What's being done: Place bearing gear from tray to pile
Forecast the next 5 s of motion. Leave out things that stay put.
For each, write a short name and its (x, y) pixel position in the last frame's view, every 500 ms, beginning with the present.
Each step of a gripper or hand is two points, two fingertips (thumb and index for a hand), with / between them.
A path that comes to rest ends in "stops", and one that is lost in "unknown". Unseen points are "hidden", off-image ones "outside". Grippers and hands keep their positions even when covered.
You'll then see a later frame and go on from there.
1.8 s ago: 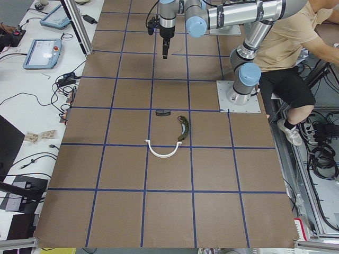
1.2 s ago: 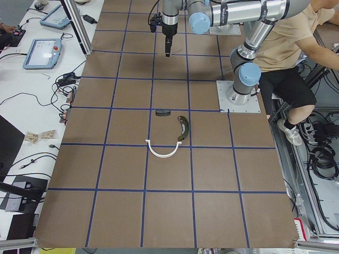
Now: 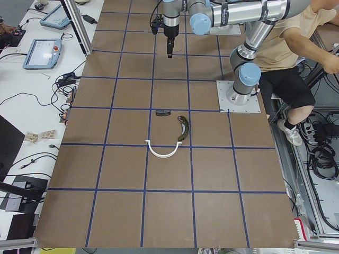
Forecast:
robot's right gripper: outside outside outside outside outside outside outside (151, 7)/(150, 5) (154, 29)/(154, 27) (165, 49)/(165, 47) (165, 54)/(165, 51)

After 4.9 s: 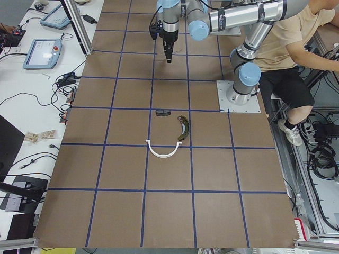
small black bearing gear: hidden hidden (166, 59) (166, 59) (166, 59) (166, 59) (166, 59) (164, 60) (161, 61) (160, 72) (160, 91)
hand on the left: outside outside (336, 70)/(334, 76) (303, 69)/(301, 76) (287, 74)/(284, 81) (286, 71)/(283, 78) (285, 68)/(282, 75) (290, 67)/(286, 75) (296, 67)/(292, 75) (301, 69)/(296, 77) (303, 72)/(298, 81)
hand on the right: outside outside outside (312, 34)/(314, 40) (282, 58)/(283, 65) (283, 66)/(283, 73) (284, 73)/(282, 80) (286, 76)/(284, 83) (289, 78)/(286, 84) (294, 79)/(291, 85) (301, 79)/(299, 87)
robot's left gripper: (169, 63)/(171, 53) (169, 64)/(170, 54) (170, 62)/(171, 53) (168, 61)/(169, 51) (165, 61)/(167, 52) (164, 64)/(166, 55) (163, 64)/(165, 56) (164, 63)/(166, 59) (163, 62)/(164, 59) (157, 70)/(158, 68) (158, 91)/(159, 88)
robot's right gripper: (166, 54)/(166, 51) (158, 47)/(157, 40) (155, 27)/(151, 20) (157, 7)/(151, 3) outside outside outside outside outside outside outside

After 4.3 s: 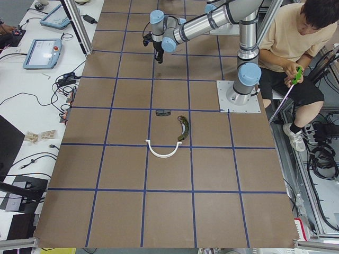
small black bearing gear: (160, 62) (160, 81) (160, 101) (162, 123) (163, 126) (165, 126) stops
small black bearing gear: hidden hidden hidden hidden hidden hidden (167, 42) hidden hidden hidden (166, 59)
hand on the left: (300, 67)/(296, 75) (302, 70)/(297, 79) (304, 72)/(299, 82) (307, 62)/(302, 71) (306, 61)/(301, 70) (305, 60)/(300, 69) (304, 59)/(300, 69) (304, 60)/(300, 69) (305, 61)/(302, 69) (307, 61)/(306, 68) (306, 64)/(306, 70)
hand on the right: (291, 78)/(288, 85) (298, 79)/(295, 86) (304, 79)/(302, 87) (306, 79)/(305, 86) (305, 79)/(303, 86) (304, 79)/(302, 86) stops
robot's left gripper: (160, 64)/(161, 62) (156, 79)/(158, 76) (160, 103)/(161, 99) (166, 122)/(166, 119) (165, 127)/(166, 123) (165, 128)/(166, 121) (161, 124)/(164, 111) (158, 108)/(162, 96) (159, 95)/(161, 84) (161, 77)/(161, 66) (161, 66)/(161, 56)
robot's right gripper: outside outside outside outside (160, 6)/(158, 5) (159, 25)/(157, 24) (167, 44)/(166, 42) (171, 57)/(170, 55) (162, 50)/(161, 43) (156, 24)/(155, 17) (159, 8)/(157, 0)

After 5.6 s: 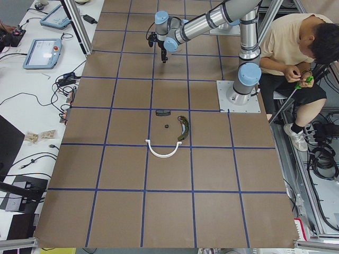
small black bearing gear: (166, 59) hidden (165, 60) (159, 65) (156, 78) (159, 101) (161, 124) (164, 131) (166, 131) stops
hand on the left: (299, 71)/(298, 79) (296, 76)/(296, 86) (295, 76)/(294, 86) (294, 76)/(293, 86) (293, 75)/(292, 86) stops
hand on the right: (301, 79)/(299, 86) (312, 65)/(317, 67) (308, 58)/(314, 58) (307, 57)/(314, 57) (307, 58)/(314, 57) (306, 59)/(311, 58) (304, 59)/(309, 58) (303, 58)/(307, 57) (301, 56)/(306, 54) stops
robot's left gripper: (164, 63)/(165, 54) (166, 63)/(167, 55) (166, 63)/(167, 59) (161, 62)/(161, 59) (153, 82)/(154, 79) (156, 107)/(157, 103) (164, 127)/(165, 123) (168, 133)/(169, 128) (168, 132)/(169, 128) (168, 132)/(169, 127) (166, 134)/(169, 123)

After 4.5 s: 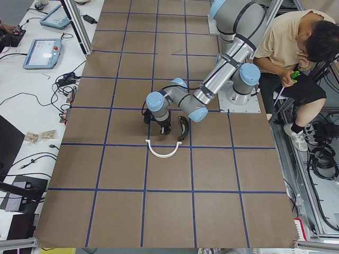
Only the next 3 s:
robot's left gripper: (168, 132)/(169, 127) (166, 134)/(169, 122) (158, 111)/(160, 99) (157, 81)/(159, 69) (162, 54)/(165, 43) (169, 45)/(172, 34) (170, 46)/(173, 35)

